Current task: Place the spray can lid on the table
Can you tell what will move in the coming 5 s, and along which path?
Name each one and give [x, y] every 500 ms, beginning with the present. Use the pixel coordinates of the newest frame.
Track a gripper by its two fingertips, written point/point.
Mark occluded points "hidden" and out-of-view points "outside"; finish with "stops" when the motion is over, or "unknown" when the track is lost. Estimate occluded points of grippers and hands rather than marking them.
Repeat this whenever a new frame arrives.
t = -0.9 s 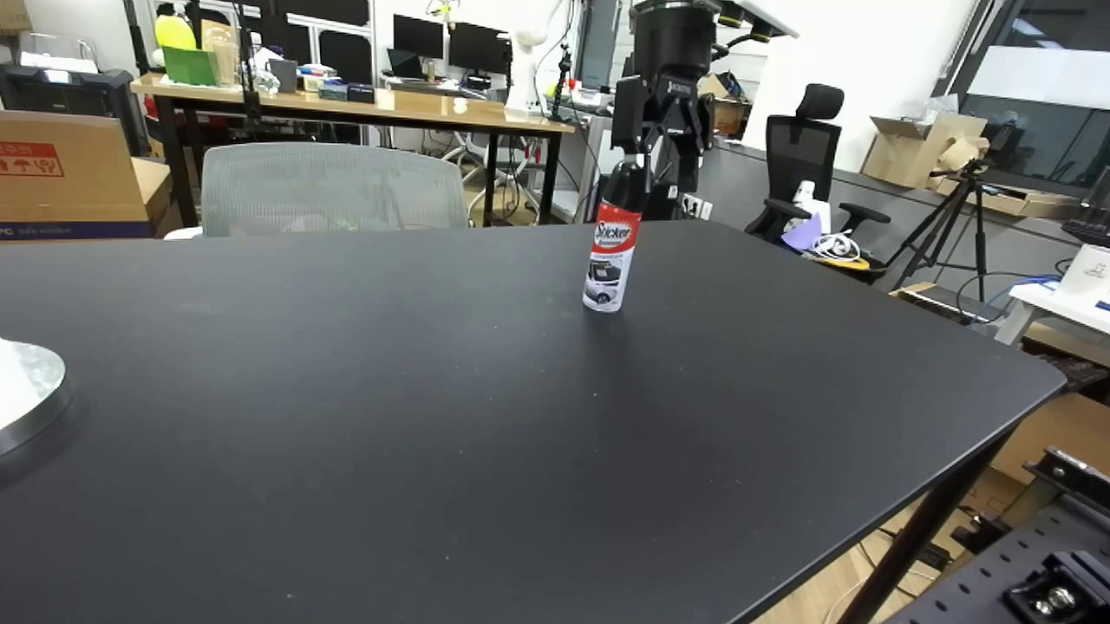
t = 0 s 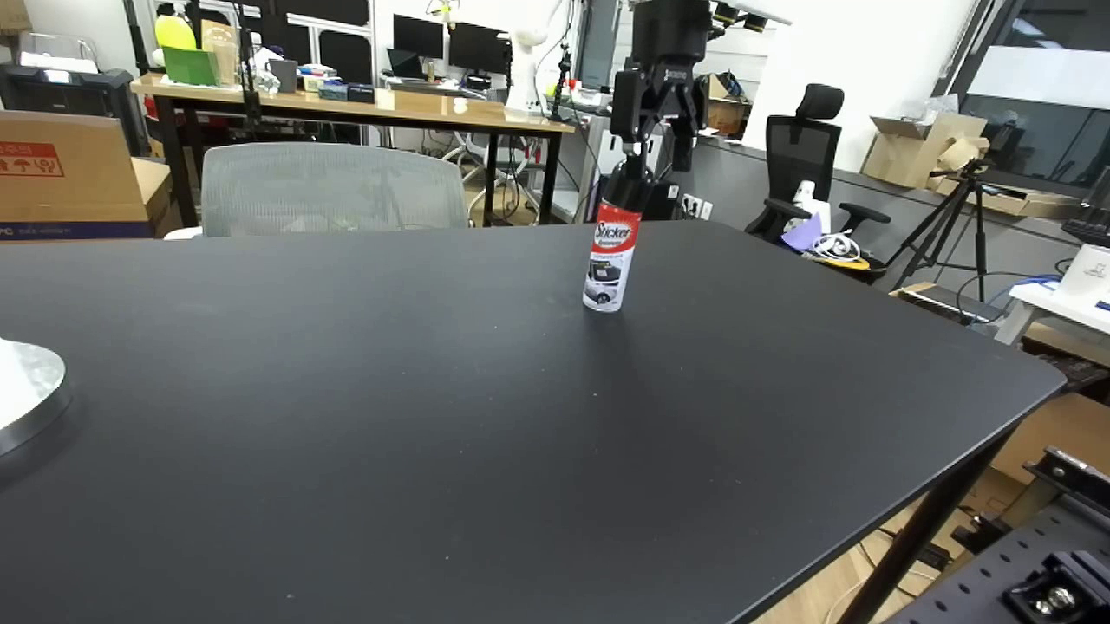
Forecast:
black spray can lid: [628, 187] [628, 187] [628, 187] [628, 187] [628, 187] [628, 184] [629, 173] [620, 155] [588, 182] [571, 248] [550, 284]
gripper: [678, 171]/[637, 179] [666, 170]/[625, 178] [630, 162]/[587, 165] [638, 161]/[594, 163] [648, 171]/[603, 172] [644, 184]/[613, 185] [648, 166]/[622, 168] [636, 143]/[610, 147] [602, 176]/[577, 184] [583, 243]/[560, 255] [562, 276]/[541, 291]

